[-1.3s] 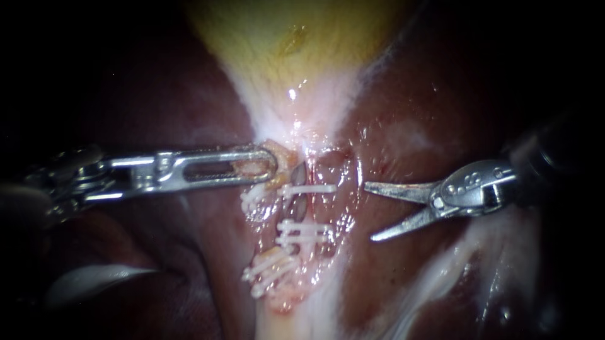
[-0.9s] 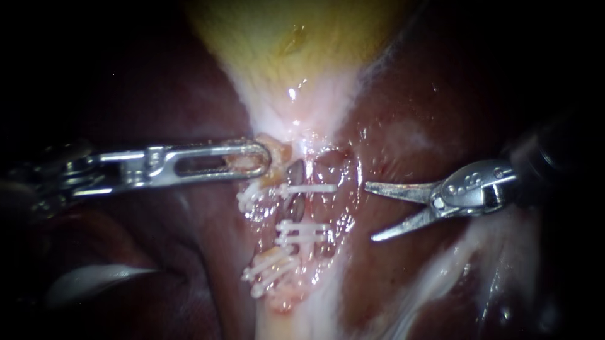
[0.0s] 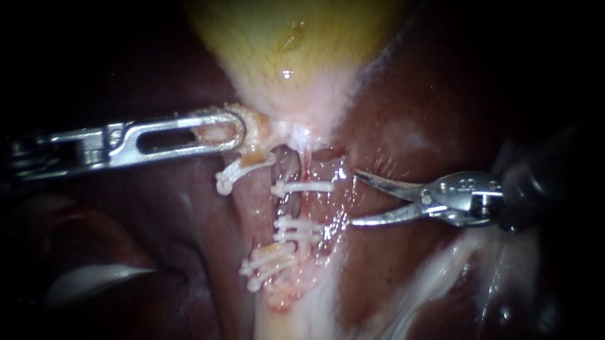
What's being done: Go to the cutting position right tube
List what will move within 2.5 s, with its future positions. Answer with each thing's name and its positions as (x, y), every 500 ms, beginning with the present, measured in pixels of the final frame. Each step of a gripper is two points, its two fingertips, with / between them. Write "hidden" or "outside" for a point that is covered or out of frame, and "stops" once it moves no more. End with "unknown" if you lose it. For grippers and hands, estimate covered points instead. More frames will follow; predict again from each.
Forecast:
thin red tube with white clips: (305, 197) (305, 198) (306, 198) (304, 199) (294, 200) (293, 200)
right gripper: (355, 172)/(351, 223) (333, 179)/(329, 219) (310, 187)/(306, 218) (285, 198)/(285, 228) (259, 204)/(269, 237) (241, 210)/(250, 241)

